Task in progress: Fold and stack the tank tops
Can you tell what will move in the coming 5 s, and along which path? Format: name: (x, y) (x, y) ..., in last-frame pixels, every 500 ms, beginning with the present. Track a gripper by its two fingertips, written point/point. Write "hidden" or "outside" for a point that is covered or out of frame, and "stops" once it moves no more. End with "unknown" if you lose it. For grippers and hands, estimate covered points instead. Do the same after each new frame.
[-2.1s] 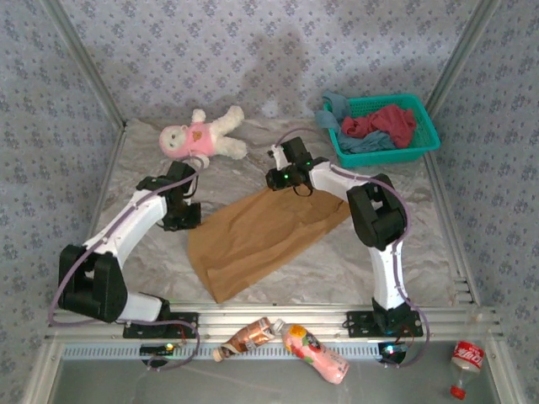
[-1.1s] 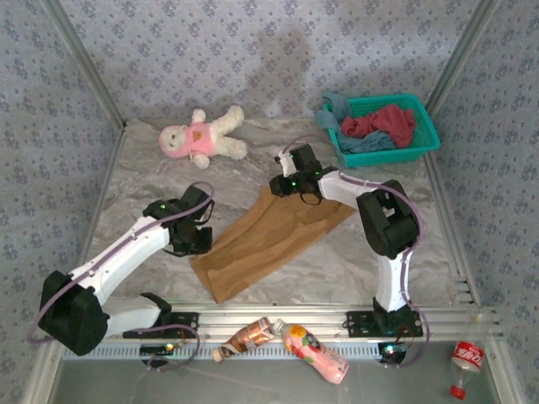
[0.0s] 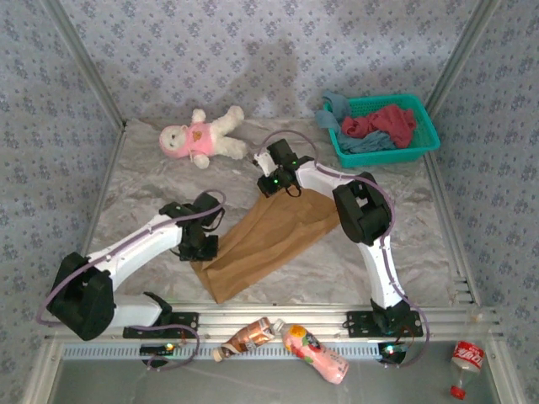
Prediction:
brown tank top: (267, 236) (262, 231) (257, 228) (261, 232) (261, 233) (262, 234) (262, 234) (264, 235) stops
robot's left gripper: (205, 258)/(206, 258) (190, 231)/(191, 231) (184, 224)/(185, 224) (191, 243)/(193, 243) (195, 257)/(198, 257) (192, 258)/(202, 257) (208, 246)/(217, 244) (209, 257)/(216, 256) stops
robot's right gripper: (261, 187)/(262, 187) (263, 172)/(263, 172) (264, 172)/(264, 171) (276, 184)/(276, 184) (281, 201)/(281, 201) (286, 209)/(288, 209) (291, 202)/(297, 201) (276, 181)/(286, 179) (289, 172)/(299, 171) (296, 172)/(307, 171) (297, 167)/(307, 166)

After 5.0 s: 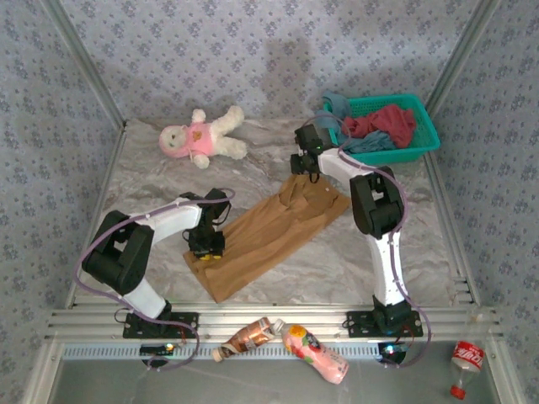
robot's left gripper: (209, 258)/(216, 257) (209, 258)/(216, 257) (209, 258)/(216, 258) (209, 259)/(215, 258) (209, 259)/(215, 258) (208, 260)/(215, 259) (208, 261)/(215, 260) (208, 261)/(215, 261) (210, 252)/(220, 252) (208, 245)/(219, 244) (208, 258)/(218, 257)
robot's right gripper: (297, 166)/(306, 166) (305, 172)/(308, 172) (317, 170)/(319, 170) (321, 173)/(325, 174) (320, 172)/(326, 175) (323, 171)/(331, 175) (318, 176)/(329, 179) (321, 177)/(334, 180) (303, 166)/(310, 167) (312, 180)/(316, 181) (303, 169)/(308, 170)

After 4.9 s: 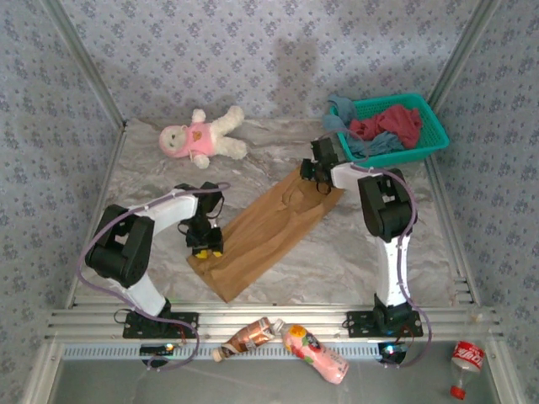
brown tank top: (265, 230) (265, 229) (266, 230) (273, 214) (279, 204) (280, 202) (280, 202) (282, 202) (281, 202) (284, 191) (285, 188)
robot's left gripper: (207, 257)/(217, 256) (215, 263)/(226, 262) (214, 245)/(224, 244) (228, 255)/(238, 254) (230, 246)/(242, 245) (226, 257)/(240, 255) (229, 260)/(240, 258) (233, 254)/(235, 254) (226, 245)/(226, 245) (247, 197)/(248, 197) (262, 180)/(263, 180)
robot's right gripper: (305, 170)/(310, 171) (299, 164)/(309, 166) (284, 213)/(296, 214) (288, 190)/(299, 190) (289, 187)/(302, 183) (272, 258)/(282, 243) (274, 273)/(278, 257) (270, 267)/(271, 261) (263, 265)/(265, 262) (278, 222)/(280, 220) (289, 204)/(292, 201)

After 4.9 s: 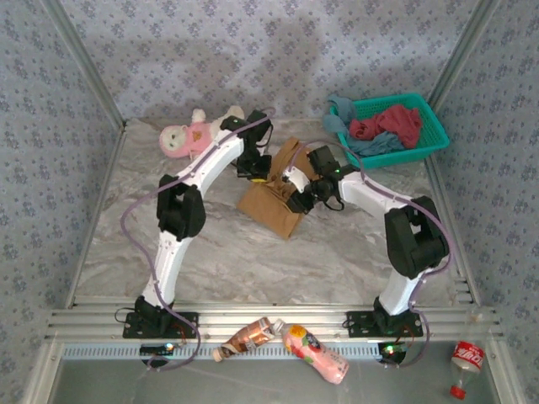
brown tank top: (285, 188) (285, 187) (285, 187) (285, 187) (285, 186) (286, 186) (286, 186) (287, 187) (288, 191) (272, 201) (261, 207)
robot's left gripper: (260, 181)/(261, 181) (261, 179)/(270, 178) (253, 170)/(265, 169) (262, 196)/(270, 196) (268, 183)/(276, 183) (260, 180)/(272, 179) (239, 206)/(253, 205) (239, 211)/(251, 210) (244, 209)/(245, 209) (222, 214)/(222, 214) (214, 208)/(214, 208)
robot's right gripper: (287, 206)/(289, 204) (291, 192)/(296, 188) (302, 178)/(309, 174) (290, 205)/(295, 203) (290, 193)/(297, 192) (292, 189)/(301, 187) (276, 230)/(287, 218) (278, 233)/(285, 221) (277, 230)/(278, 228) (261, 245)/(261, 244) (247, 239)/(248, 238)

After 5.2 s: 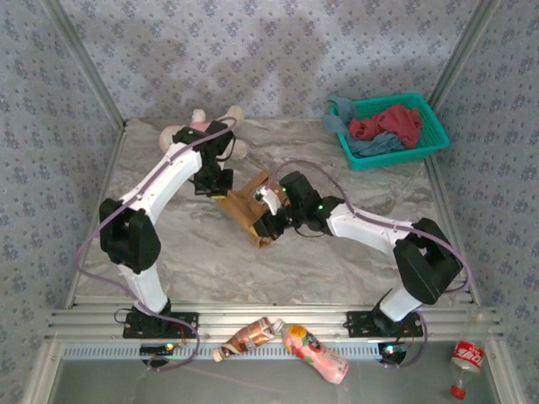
brown tank top: (261, 206) (261, 200) (269, 193) (273, 187) (284, 185) (287, 185) (288, 185) (291, 182) (296, 178) (300, 174) (301, 177)
robot's left gripper: (220, 197)/(220, 197) (246, 174)/(246, 174) (258, 168)/(259, 168) (266, 158)/(274, 157) (257, 166)/(268, 166) (252, 178)/(263, 178) (252, 175)/(263, 175) (250, 176)/(262, 176) (249, 174)/(260, 173) (260, 166)/(270, 164) (267, 167)/(277, 166)
robot's right gripper: (252, 229)/(253, 228) (271, 206)/(272, 205) (282, 195)/(283, 194) (290, 189)/(292, 189) (305, 188)/(308, 188) (298, 175)/(309, 170) (282, 171)/(292, 164) (286, 170)/(287, 170) (294, 158)/(294, 158) (301, 161)/(303, 160) (303, 165)/(305, 164)

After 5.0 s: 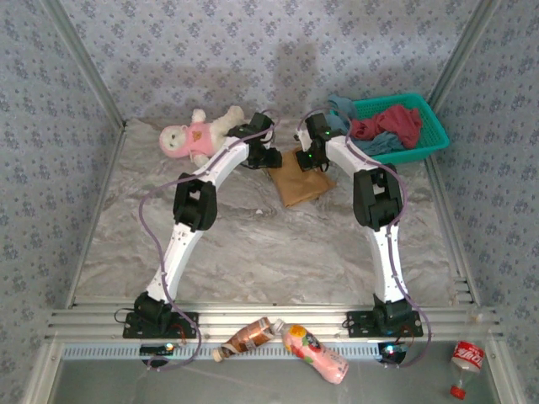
brown tank top: (301, 177) (293, 185) (286, 194) (280, 200) (280, 199) (251, 202) (188, 204) (164, 190) (152, 185) stops
robot's left gripper: (267, 167)/(277, 166) (263, 180)/(269, 180) (245, 213)/(258, 213) (243, 193)/(258, 192) (257, 196)/(262, 195) (228, 200)/(228, 200) (165, 203)/(165, 203) (137, 189)/(137, 189) (116, 182)/(133, 179) (122, 153)/(147, 146) (206, 167)/(228, 160)
robot's right gripper: (303, 165)/(305, 164) (298, 172)/(307, 169) (307, 183)/(321, 182) (297, 204)/(312, 206) (296, 206)/(310, 208) (290, 203)/(305, 206) (280, 193)/(295, 195) (283, 188)/(298, 190) (312, 171)/(329, 174) (359, 127)/(379, 131) (356, 123)/(375, 130)

